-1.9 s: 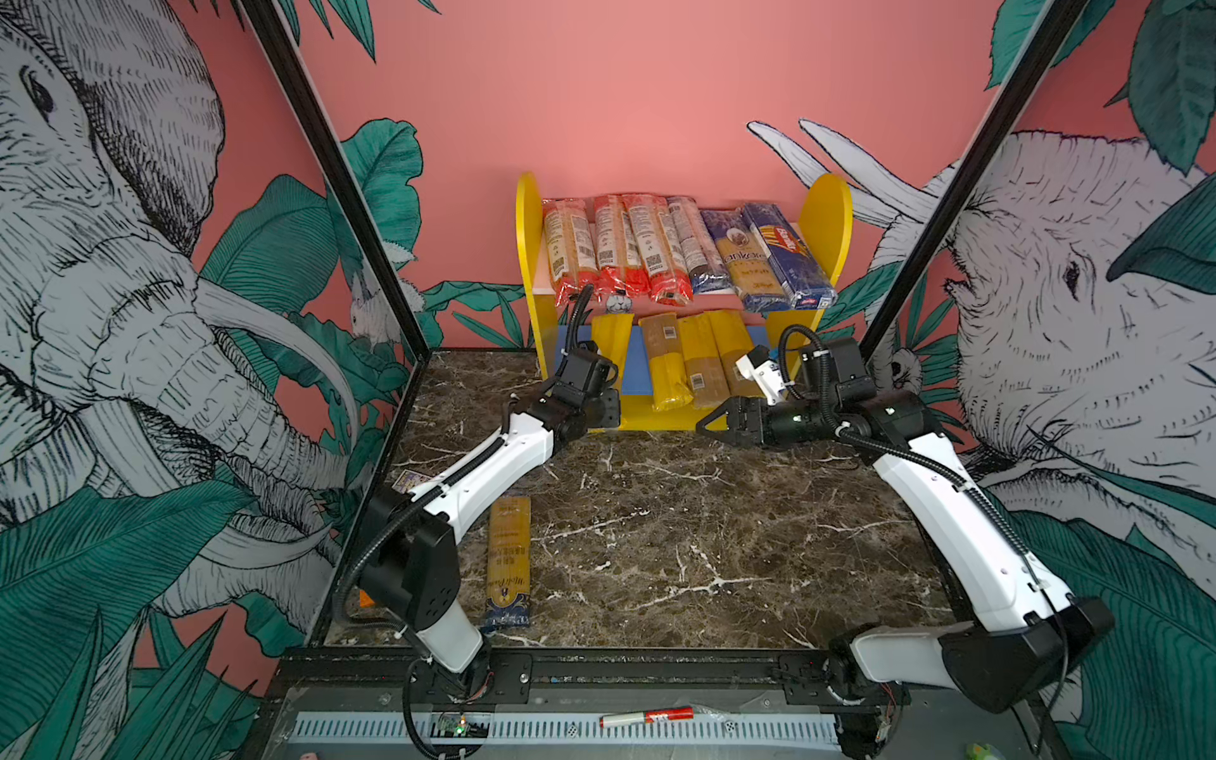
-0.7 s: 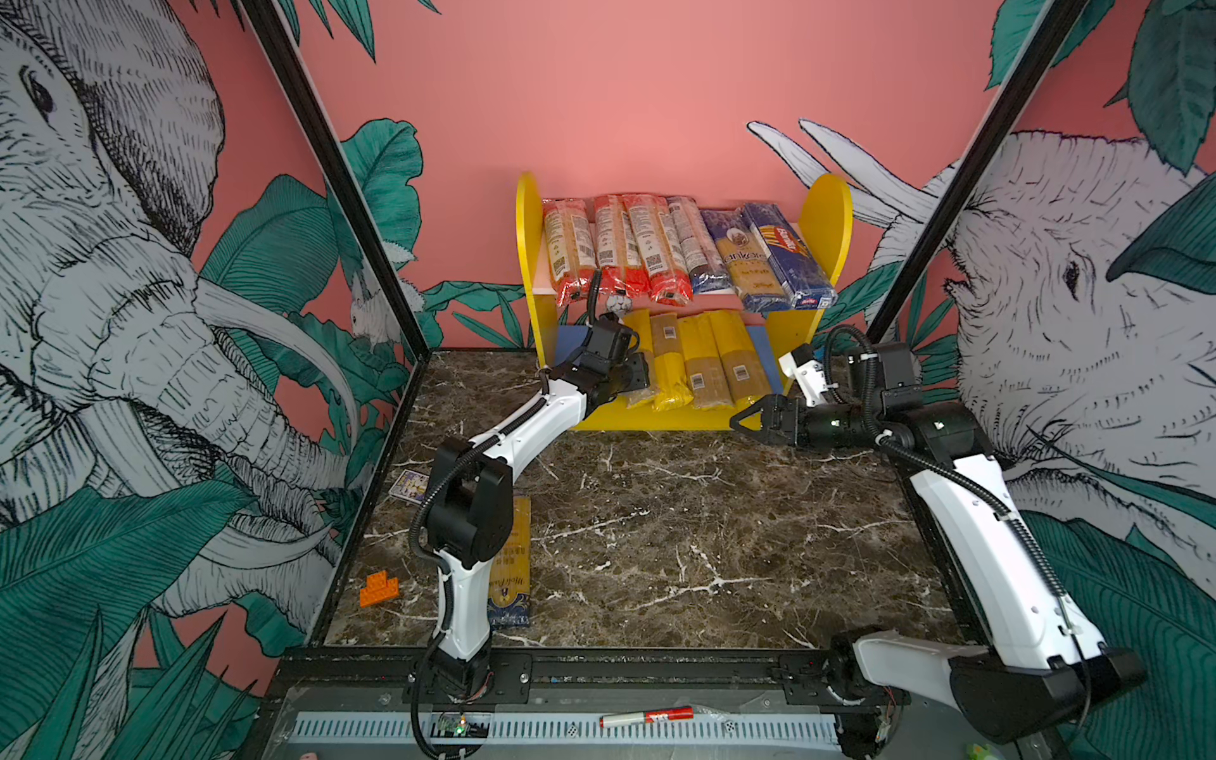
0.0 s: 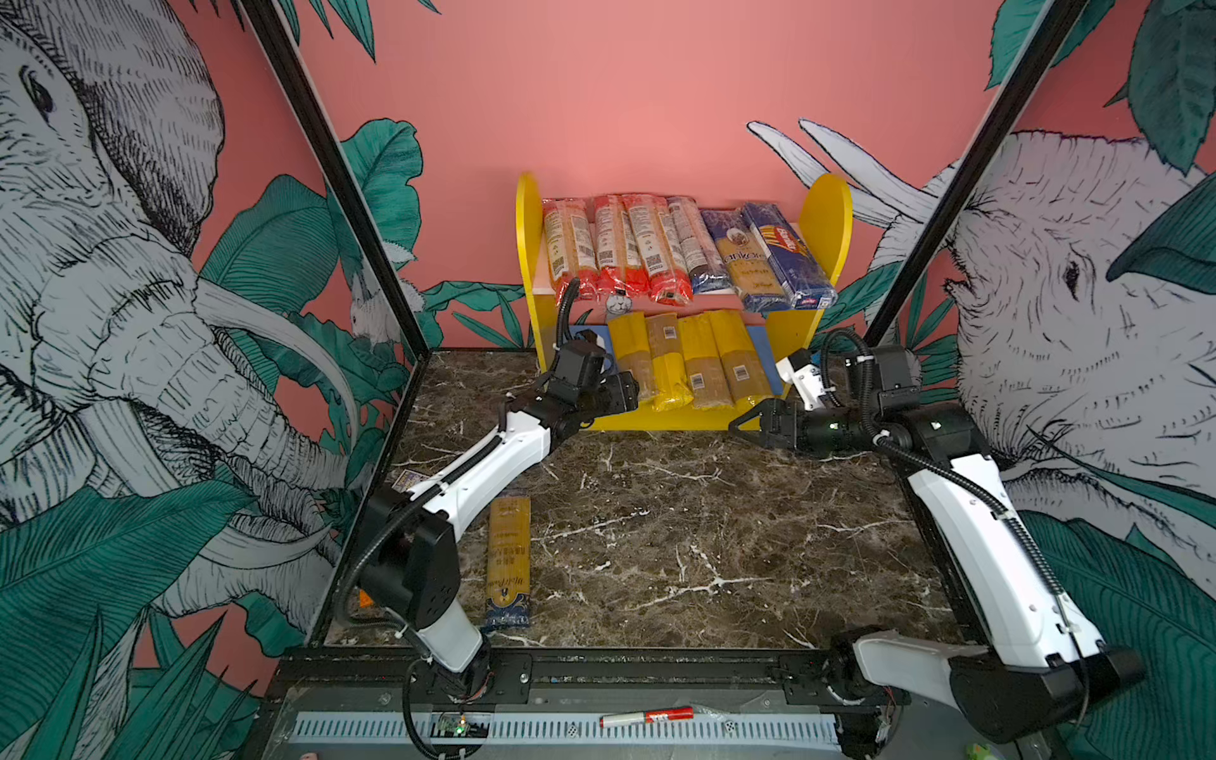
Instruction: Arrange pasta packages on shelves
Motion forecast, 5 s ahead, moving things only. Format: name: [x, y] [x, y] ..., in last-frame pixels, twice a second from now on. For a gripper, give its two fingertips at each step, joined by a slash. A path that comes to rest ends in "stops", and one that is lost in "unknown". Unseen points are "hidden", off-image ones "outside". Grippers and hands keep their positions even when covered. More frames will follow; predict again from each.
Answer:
blue-ended spaghetti package: [509, 560] [509, 560] [509, 560] [509, 560] [511, 559] [519, 548] [527, 541] [549, 521] [585, 462] [605, 401] [603, 368]
robot's left gripper: [606, 393]/[638, 386] [528, 491]/[571, 480] [480, 587]/[532, 562] [481, 602]/[531, 576] [487, 610]/[536, 586] [518, 584]/[532, 578] [524, 577]/[541, 571] [542, 551]/[559, 547] [573, 494]/[589, 494] [602, 429]/[618, 430] [592, 387]/[608, 387]
robot's right gripper: [730, 428]/[764, 438] [720, 435]/[752, 443] [697, 468]/[730, 468] [678, 523]/[709, 510] [682, 522]/[715, 508] [685, 524]/[720, 509] [689, 522]/[724, 506] [692, 500]/[727, 490] [688, 461]/[720, 458] [700, 435]/[731, 438] [705, 417]/[737, 423]

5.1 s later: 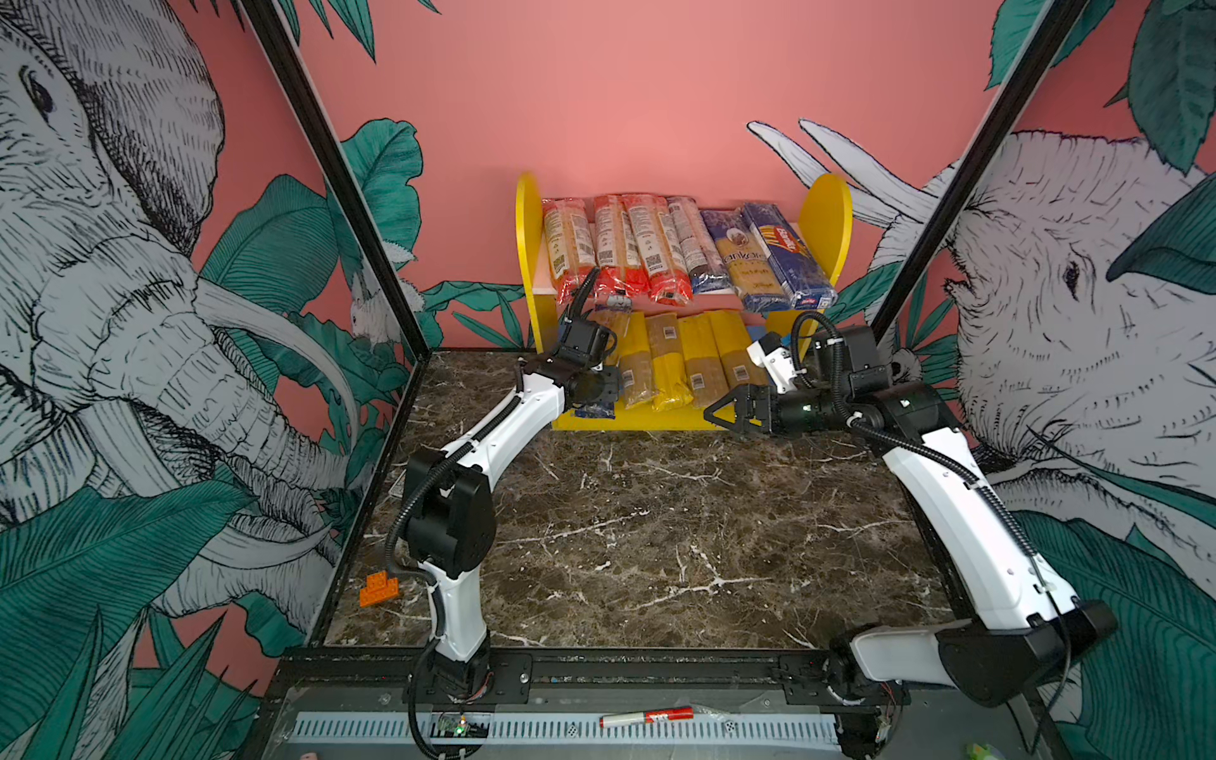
robot's left gripper: [594, 385]/[609, 384] [587, 370]/[601, 369] [583, 370]/[608, 366] [581, 373]/[615, 366] [577, 379]/[616, 371] [596, 385]/[635, 379] [597, 393]/[637, 388] [588, 418]/[633, 419] [534, 423]/[584, 424] [480, 445]/[532, 441] [457, 458]/[508, 454]
robot's right gripper: [705, 415]/[738, 422] [708, 410]/[742, 419] [709, 409]/[743, 418] [709, 409]/[743, 419] [708, 409]/[742, 419] [712, 410]/[745, 419] [716, 418]/[749, 427] [719, 420]/[755, 427] [749, 443]/[798, 447] [807, 453]/[859, 469] [824, 475]/[876, 492]

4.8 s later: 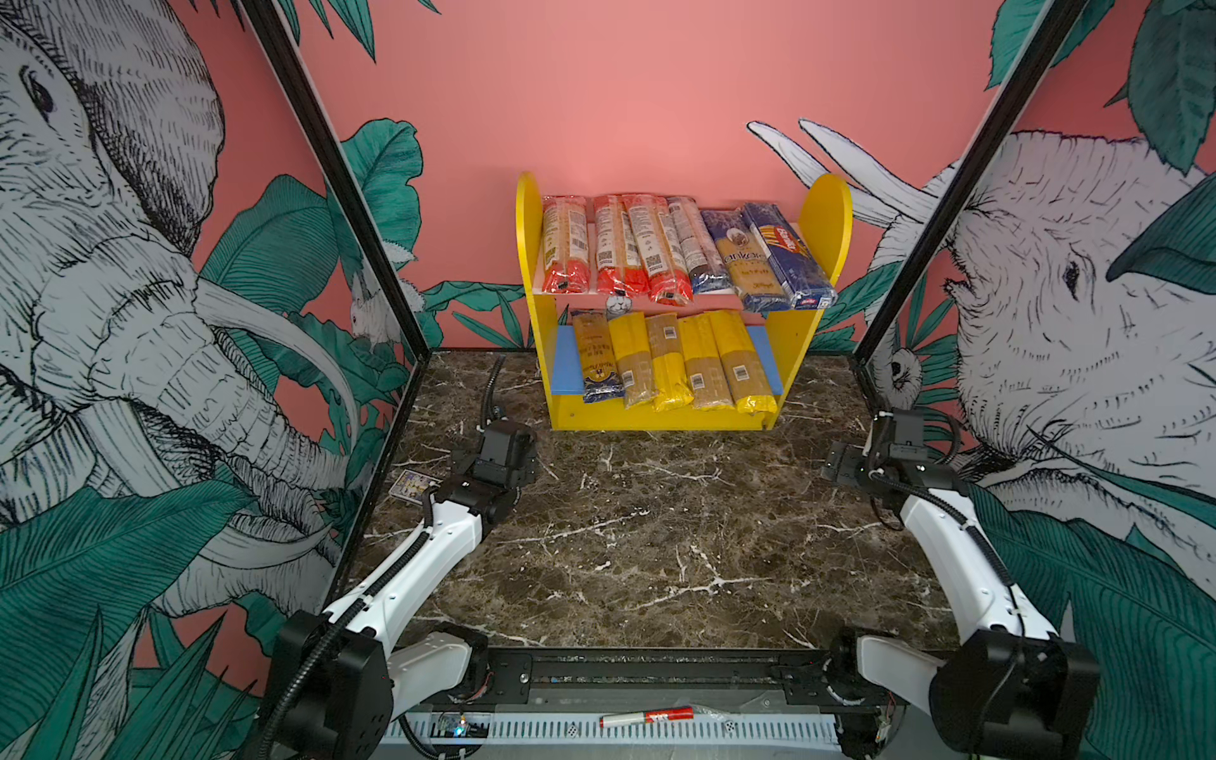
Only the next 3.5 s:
robot's right gripper: [831, 461]/[885, 479] [819, 468]/[869, 483] [808, 456]/[854, 469] [783, 457]/[829, 460] stops

